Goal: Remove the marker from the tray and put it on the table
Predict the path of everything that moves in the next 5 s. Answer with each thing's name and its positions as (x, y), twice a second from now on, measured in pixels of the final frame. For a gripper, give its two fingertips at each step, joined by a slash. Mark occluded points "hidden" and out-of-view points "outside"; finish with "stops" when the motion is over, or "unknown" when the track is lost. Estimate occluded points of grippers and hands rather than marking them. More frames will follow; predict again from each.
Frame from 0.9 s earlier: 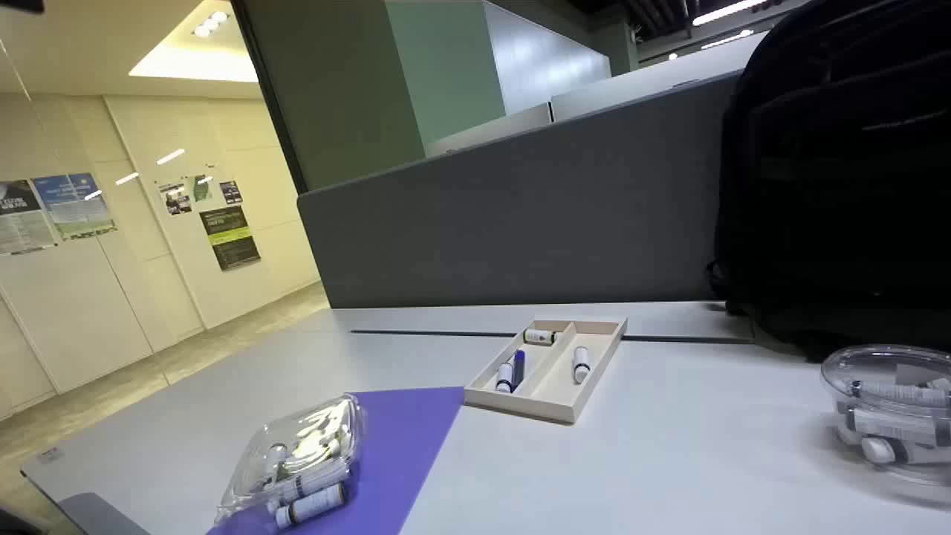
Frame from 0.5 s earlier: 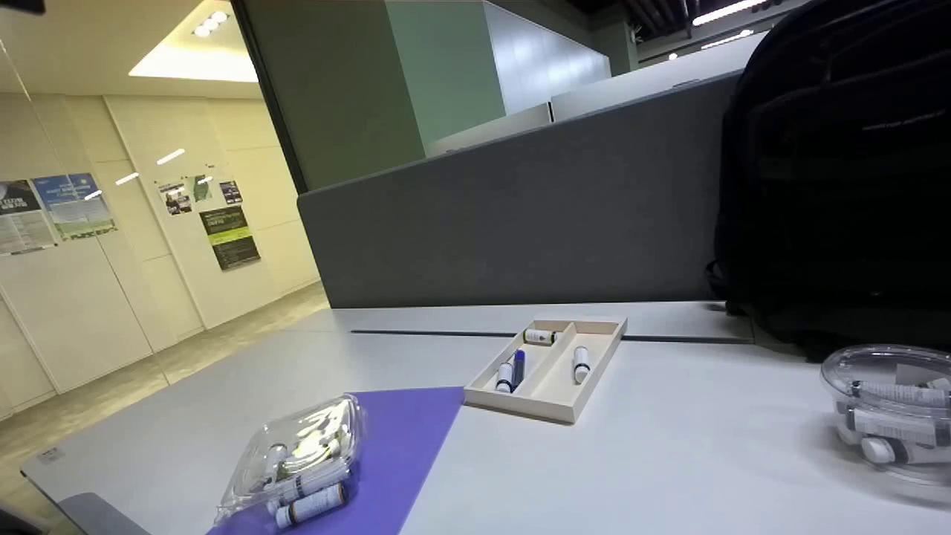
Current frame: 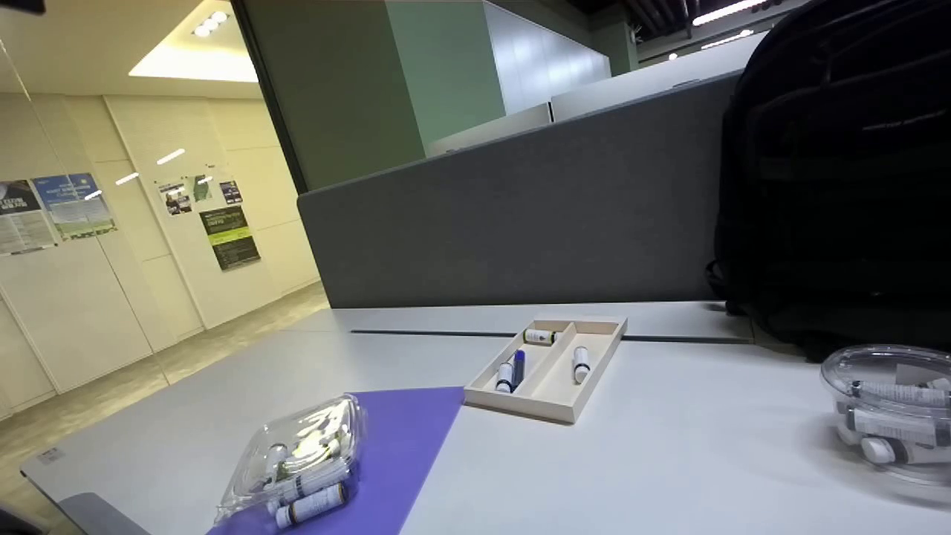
gripper: outside/(20, 4) outside/(93, 11) (400, 35)/(327, 85) (440, 147)/(369, 171) (448, 140)/(378, 165) (484, 181)/(422, 198) (526, 239)/(469, 255) (539, 287)/(485, 302) (535, 318)/(482, 332) (540, 323)/(489, 339) (547, 347)/(499, 364)

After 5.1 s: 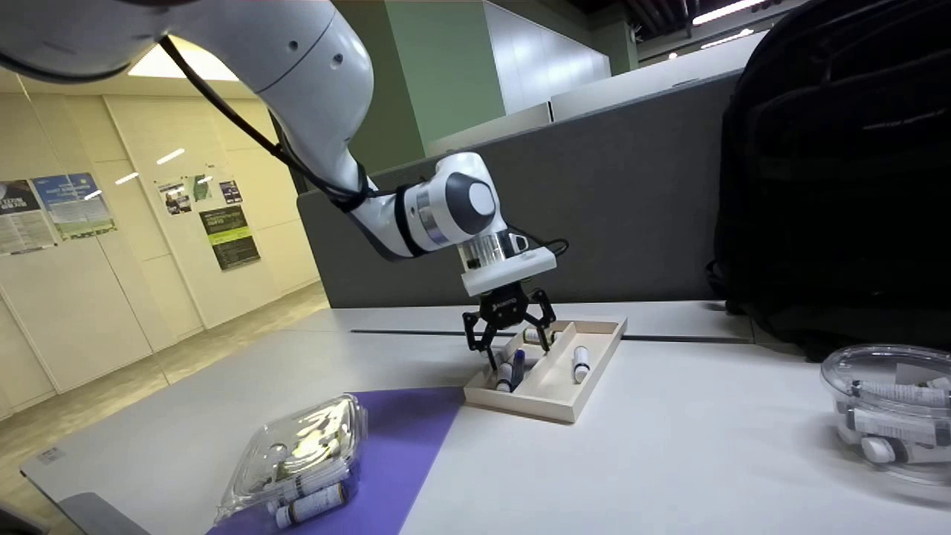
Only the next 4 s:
dark marker with blue cap: (517, 370) (515, 369) (522, 372) (518, 363) (514, 354) (491, 342) (463, 364) (433, 396) (426, 403)
gripper: (544, 350)/(498, 368) (537, 350)/(493, 369) (529, 361)/(502, 374) (521, 370)/(511, 375) (518, 363)/(508, 369) (488, 344)/(479, 350) (456, 367)/(446, 372) (420, 394)/(410, 399) (415, 385)/(381, 393)

